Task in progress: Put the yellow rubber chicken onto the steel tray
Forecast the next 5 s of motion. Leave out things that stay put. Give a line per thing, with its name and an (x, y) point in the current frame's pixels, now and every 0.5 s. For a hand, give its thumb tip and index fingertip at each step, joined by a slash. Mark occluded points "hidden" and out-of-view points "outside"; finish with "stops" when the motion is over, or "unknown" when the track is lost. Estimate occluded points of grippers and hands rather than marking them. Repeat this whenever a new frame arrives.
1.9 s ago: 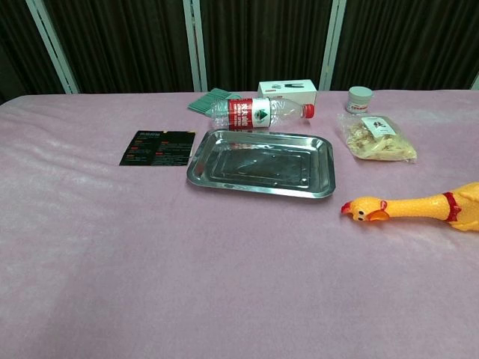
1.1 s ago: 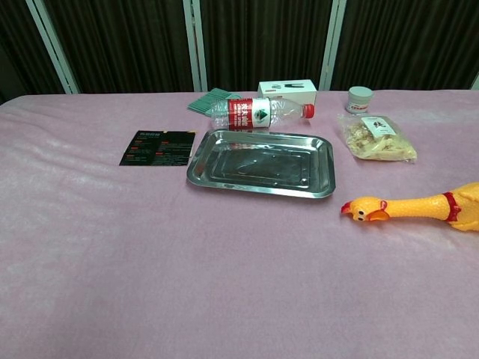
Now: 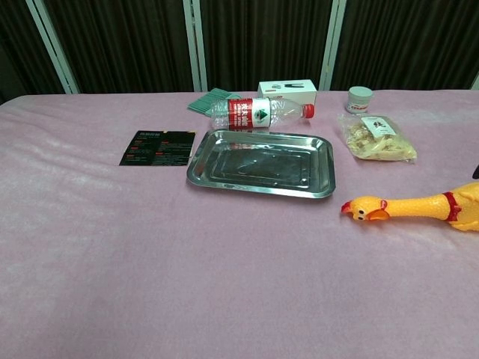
yellow rubber chicken: (469, 207) (467, 205) (458, 203) (452, 179) (450, 156) (457, 144) (428, 129) (373, 122) (343, 109) (341, 99) (341, 92)
steel tray: (262, 163) (262, 163) (262, 163) (255, 163) (249, 164) stops
left robot hand: outside outside outside (0, 168)/(22, 108) (34, 162)/(67, 99) (61, 156)/(101, 93) (125, 144)/(162, 84) (228, 121)/(253, 73) (302, 118)/(312, 73) (329, 120)/(327, 73) (346, 113)/(336, 76)
right robot hand: (478, 213)/(474, 177) (478, 211)/(474, 184) (478, 208)/(469, 183) (478, 177)/(469, 152) (478, 153)/(472, 128) (478, 140)/(477, 115) (466, 130)/(451, 98) (420, 126)/(397, 86) (385, 112)/(365, 71) (383, 102)/(364, 62) (382, 97)/(364, 57)

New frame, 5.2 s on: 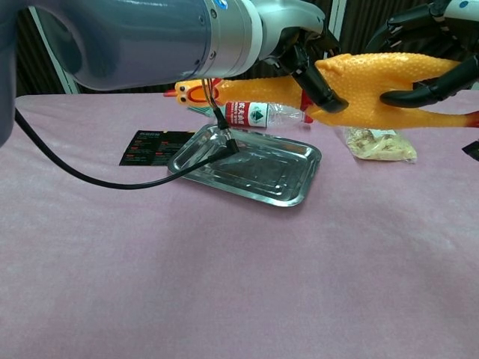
yellow rubber chicken: (341, 91) (345, 87) (348, 92) (350, 94) (350, 88) (350, 86) (353, 88) (351, 83) (353, 79) (358, 78) (378, 86)
left robot hand: (346, 105)/(335, 79) (347, 98)/(330, 85) (336, 97)/(326, 79) (337, 102)/(332, 79) (342, 93)/(329, 84) (341, 89)/(327, 82) (341, 103)/(334, 59) (345, 99)/(337, 64) (344, 80)/(330, 70) (340, 74)/(326, 62) (312, 66)/(303, 31)
right robot hand: (382, 98)/(364, 58) (380, 99)/(364, 58) (388, 98)/(373, 59) (388, 98)/(373, 59) (388, 97)/(373, 58) (388, 96)/(373, 56) (395, 91)/(380, 53) (394, 86)/(380, 48) (396, 84)/(383, 46) (400, 84)/(388, 45) (419, 90)/(408, 52)

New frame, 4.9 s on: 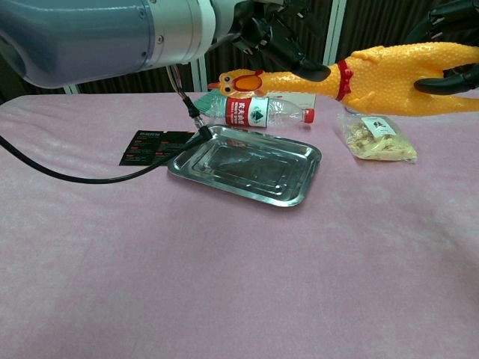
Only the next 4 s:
yellow rubber chicken: (373, 81) (394, 105) (338, 129) (299, 132) (271, 141) (258, 150) (258, 154) stops
left robot hand: (328, 73)/(321, 33) (250, 40)/(233, 25) (145, 31)/(136, 13) (67, 65)/(70, 31) (35, 82)/(50, 27) (26, 85)/(39, 39) (22, 86)/(28, 56) outside outside
right robot hand: (415, 85)/(404, 46) (435, 110)/(421, 75) (371, 130)/(358, 98) (326, 134)/(318, 106) (294, 142)/(290, 116) (282, 149)/(279, 115) (288, 153)/(283, 94) (342, 104)/(337, 63) outside

